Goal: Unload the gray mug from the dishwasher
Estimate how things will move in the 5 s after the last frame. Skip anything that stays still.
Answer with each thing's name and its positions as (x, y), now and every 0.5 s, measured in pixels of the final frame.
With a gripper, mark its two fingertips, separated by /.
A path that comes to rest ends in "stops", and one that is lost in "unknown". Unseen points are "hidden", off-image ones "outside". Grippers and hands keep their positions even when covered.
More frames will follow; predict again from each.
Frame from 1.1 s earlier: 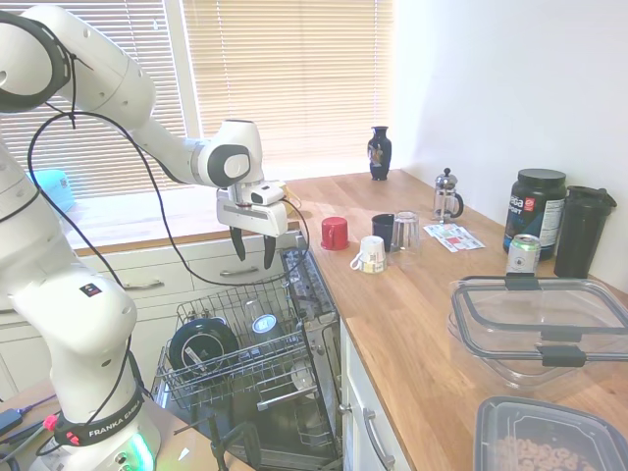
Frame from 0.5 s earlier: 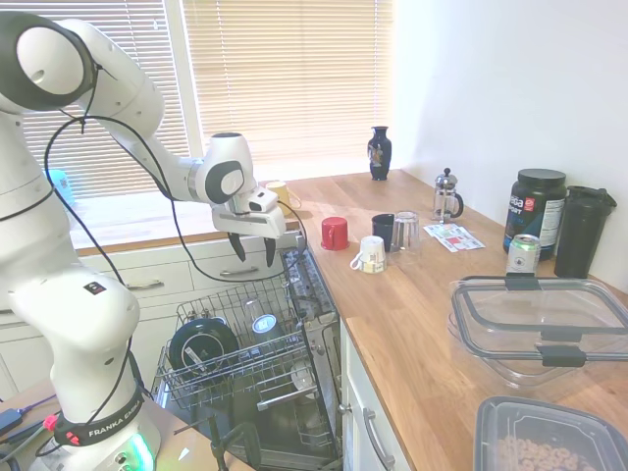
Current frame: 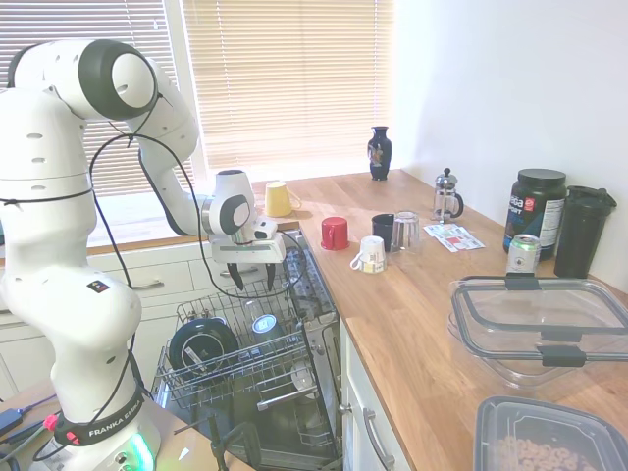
gray mug: (265, 331) (265, 331) (265, 331) (265, 331) (265, 331) (265, 331) (265, 330) (267, 329) (268, 328) (266, 321) (259, 301)
gripper: (270, 288)/(244, 287) (270, 311)/(243, 313) (266, 318)/(240, 321) (270, 327)/(245, 330) (276, 337)/(251, 340) (283, 341)/(258, 344) (281, 341)/(257, 344) (277, 342)/(261, 344) (270, 341)/(268, 341) (267, 329)/(266, 329) (252, 316)/(251, 317)

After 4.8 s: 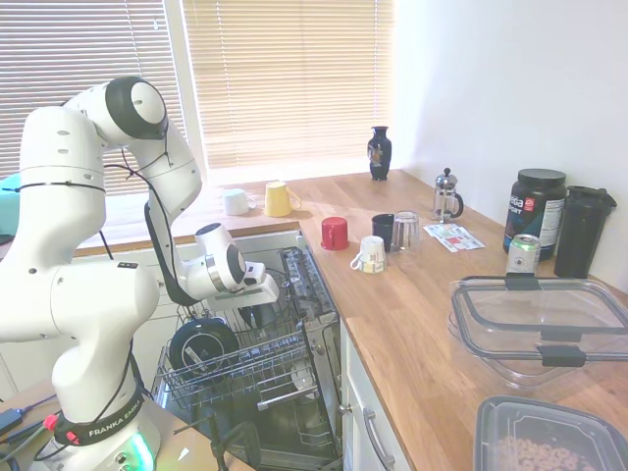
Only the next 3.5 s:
gray mug: (261, 312) (255, 285) (279, 254) (304, 243) (319, 275) (334, 274) (349, 273) (361, 272)
gripper: (257, 324)/(256, 324) (251, 296)/(251, 296) (275, 264)/(274, 264) (295, 250)/(294, 250) (305, 282)/(304, 282) (332, 283)/(331, 283) (348, 285)/(347, 284) (349, 286)/(347, 285)

